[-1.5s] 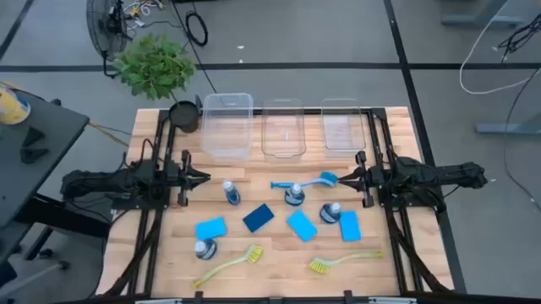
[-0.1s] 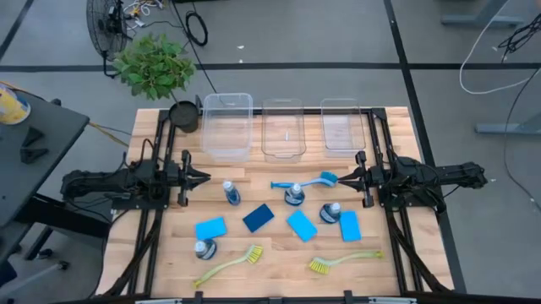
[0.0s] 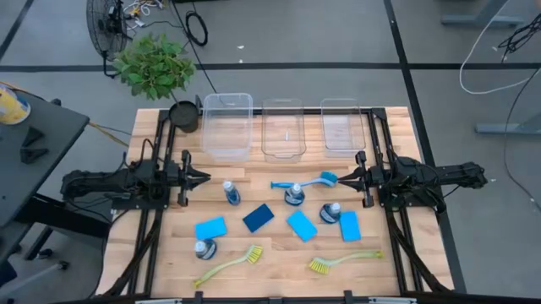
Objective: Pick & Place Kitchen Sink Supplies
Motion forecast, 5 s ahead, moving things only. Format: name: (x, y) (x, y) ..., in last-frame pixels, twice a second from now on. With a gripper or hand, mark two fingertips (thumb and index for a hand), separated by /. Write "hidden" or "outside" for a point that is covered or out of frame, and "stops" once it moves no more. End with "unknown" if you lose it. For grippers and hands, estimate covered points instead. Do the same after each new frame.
robot's right gripper: (338, 182)/(337, 180) (338, 182)/(337, 180) (338, 182)/(337, 180) (338, 182)/(337, 180) (338, 182)/(337, 180) (338, 182)/(337, 180) (339, 183)/(339, 181) (347, 180)/(346, 178) (344, 169)/(343, 167) (353, 153)/(353, 151) (369, 137)/(369, 135)

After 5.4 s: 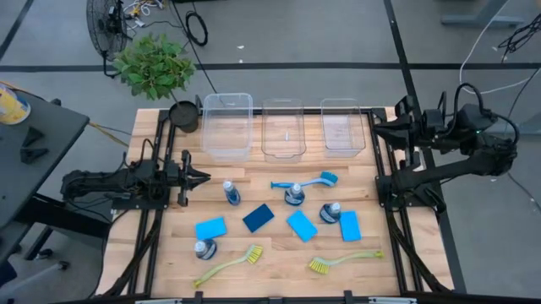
robot's right gripper: (368, 130)/(368, 128) (363, 138)/(363, 135) (364, 169)/(363, 167) (360, 175)/(359, 173) (355, 180)/(354, 178) (352, 181)/(350, 179) (347, 185)/(345, 183) (349, 203)/(342, 198) (350, 215)/(337, 206) (344, 214)/(332, 203) (343, 215)/(332, 202)

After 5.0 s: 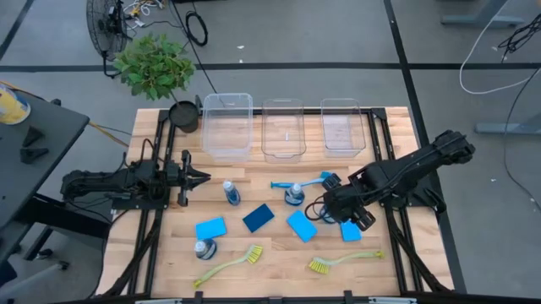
blue dish soap bottle: (330, 213) (330, 213) (330, 213) (330, 213) (330, 213) (332, 211) (333, 203) (333, 182) (334, 154) (335, 135) (336, 121)
robot's right gripper: (343, 215)/(332, 202) (340, 212)/(330, 199) (341, 214)/(331, 202) (339, 211)/(334, 205) (339, 211)/(334, 205) (342, 210)/(337, 205) (343, 199)/(338, 193) (341, 175)/(338, 168) (340, 146)/(340, 139) (345, 127)/(347, 120) (342, 113)/(345, 107)

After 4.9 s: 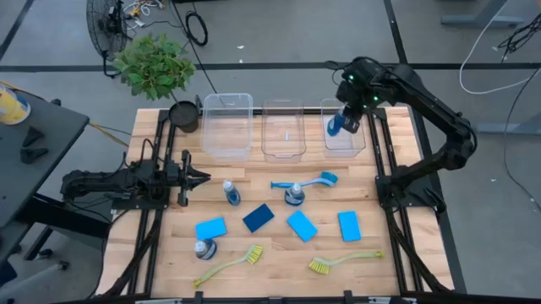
blue dish soap bottle: (336, 122) (334, 117) (334, 113) (336, 110) stops
human hand: outside outside outside (404, 295)/(429, 293) (396, 284)/(423, 282) (391, 278)/(418, 278) (389, 277)/(416, 276) (388, 277)/(415, 276) (394, 283)/(421, 282) outside outside
robot's right gripper: (343, 115)/(346, 109) (339, 105)/(344, 102) (339, 101)/(344, 99) (340, 98)/(346, 97) (342, 97)/(348, 96) (341, 98)/(347, 97) (340, 99)/(346, 99) (339, 99)/(347, 99) (337, 99)/(348, 98) (337, 96)/(349, 96) (336, 99)/(343, 98)

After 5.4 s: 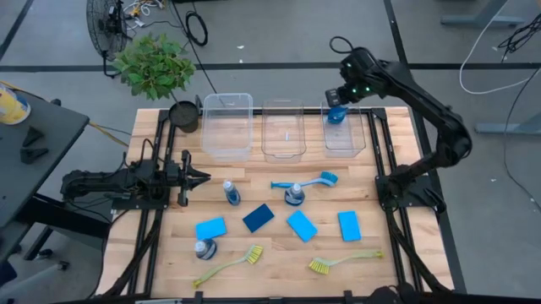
robot's right gripper: (338, 99)/(340, 98) (339, 100)/(339, 100) (321, 109)/(321, 109) (312, 134)/(312, 134) (314, 162)/(314, 162) (315, 177)/(315, 177) (310, 183)/(309, 180) (303, 186)/(302, 178) (301, 191)/(300, 178) (298, 193)/(297, 178) (296, 193)/(295, 178)

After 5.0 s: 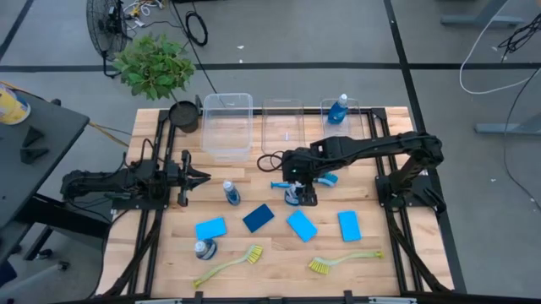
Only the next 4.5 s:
blue dish soap bottle: (294, 194) (294, 194) (294, 194) (294, 194) (294, 194) (294, 194) (295, 194) (297, 192) (298, 169) (317, 138)
robot's right gripper: (296, 193)/(295, 178) (299, 196)/(298, 181) (296, 195)/(294, 181) (294, 195)/(293, 181) (295, 196)/(294, 182) (297, 194)/(296, 182) (296, 192)/(296, 185) (299, 189)/(299, 182) (303, 164)/(304, 157) (322, 131)/(325, 124)

